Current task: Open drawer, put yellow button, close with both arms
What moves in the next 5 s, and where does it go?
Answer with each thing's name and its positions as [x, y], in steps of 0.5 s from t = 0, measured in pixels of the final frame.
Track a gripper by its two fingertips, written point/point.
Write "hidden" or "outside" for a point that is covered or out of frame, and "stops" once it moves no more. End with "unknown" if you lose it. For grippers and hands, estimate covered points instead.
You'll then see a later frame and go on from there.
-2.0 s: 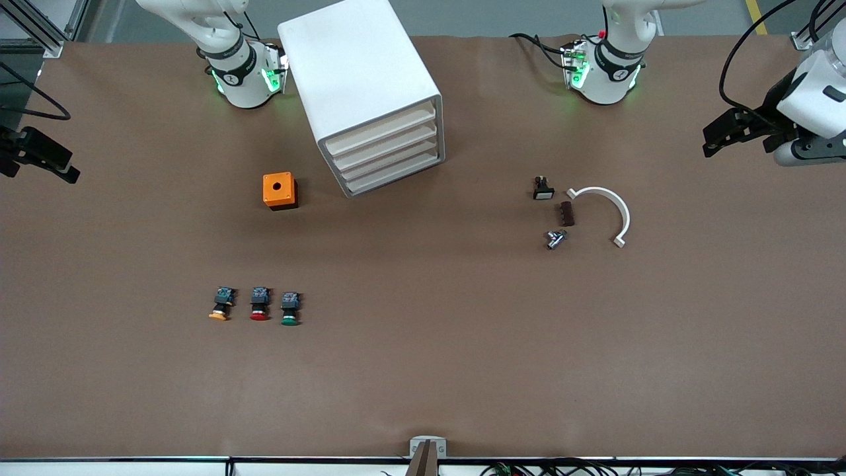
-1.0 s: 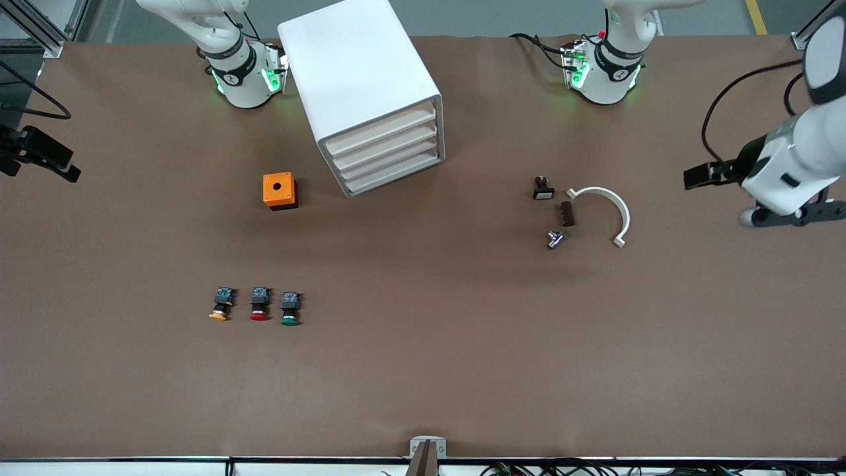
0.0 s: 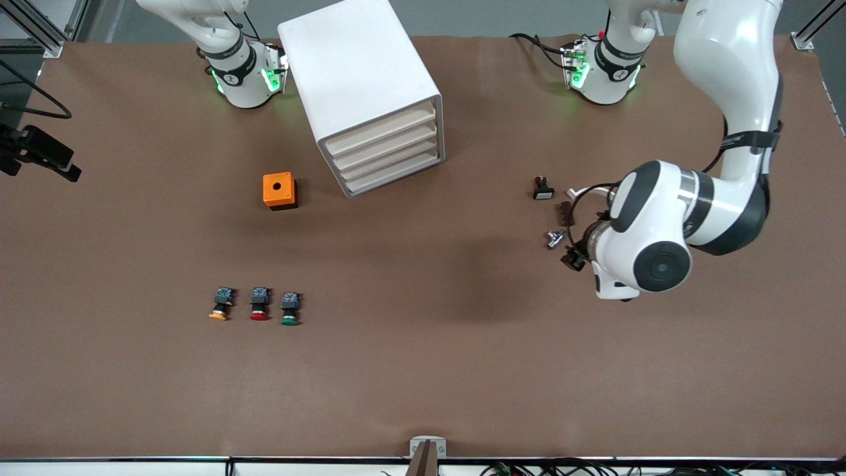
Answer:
white cabinet drawer: [366, 98] [366, 98] [366, 98] [366, 98] [366, 98] [366, 98] [366, 98] [372, 112] [388, 146] [393, 157] [393, 157]
robot's left gripper: [571, 248]/[600, 217] [523, 234]/[539, 197] [479, 216]/[483, 181] [448, 195]/[445, 167] [420, 167]/[414, 146] [402, 142]/[396, 126] [394, 129]/[391, 123] [401, 145]/[400, 141] [431, 192]/[430, 184] [448, 219]/[445, 190] [516, 265]/[515, 231]
robot's right gripper: [20, 171]/[76, 176] [20, 171]/[76, 176] [20, 171]/[76, 176] [20, 171]/[76, 177] [20, 171]/[76, 177] [24, 169]/[78, 174] [23, 169]/[78, 174] [25, 169]/[79, 174] [28, 170]/[82, 176] [59, 207]/[108, 213] [101, 257]/[145, 263]

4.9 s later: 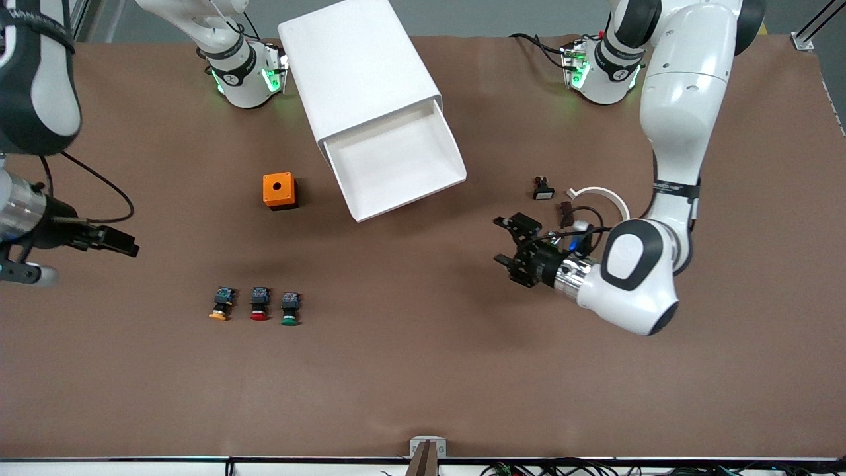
yellow push button: [222, 303] [222, 303] [222, 303] [222, 303] [220, 305] [219, 300] [245, 272] [284, 243] [332, 220] [380, 197] [400, 187]
robot's left gripper: [496, 255]/[495, 221] [558, 271]/[558, 234] [587, 271]/[591, 229] [588, 266]/[600, 225] [607, 261]/[625, 219] [626, 260]/[650, 221] [639, 254]/[668, 216] [638, 248]/[677, 216] [634, 248]/[678, 226] [638, 253]/[684, 236] [619, 260]/[664, 248]
robot's right gripper: [89, 246]/[134, 252] [140, 280]/[180, 285] [181, 291]/[216, 295] [207, 295]/[239, 297] [217, 296]/[231, 297] [215, 288]/[230, 292] [244, 260]/[258, 269] [298, 216]/[309, 230] [358, 182]/[367, 196] [404, 168]/[412, 182] [406, 176]/[414, 191]

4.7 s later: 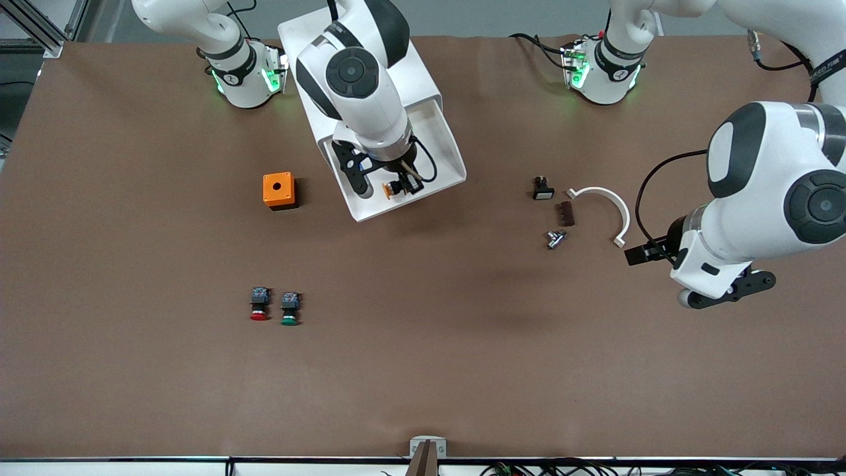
yellow push button: [400, 186] [400, 188] [399, 189] [399, 189] [399, 189] [399, 189] hidden hidden [374, 130] stops
white cabinet drawer: [393, 157] [393, 157] [393, 157] [393, 157] [393, 157] [386, 143] [372, 111] [366, 98] stops
robot's left gripper: [633, 256]/[678, 242] [605, 260]/[650, 250] [561, 261]/[604, 255] [483, 258]/[522, 248] [426, 227]/[464, 216] [399, 189]/[436, 179] [380, 155]/[416, 146] [376, 148]/[411, 138] [439, 223]/[472, 200] [569, 262]/[603, 235] [670, 257]/[715, 236]
robot's right gripper: [407, 173]/[415, 187] [400, 175]/[412, 199] [336, 190]/[368, 216] [238, 216]/[277, 237] [149, 232]/[191, 247] [72, 230]/[119, 235] [40, 197]/[93, 200] [44, 193]/[96, 196] [35, 192]/[87, 196] [39, 192]/[91, 196] [42, 190]/[95, 194]

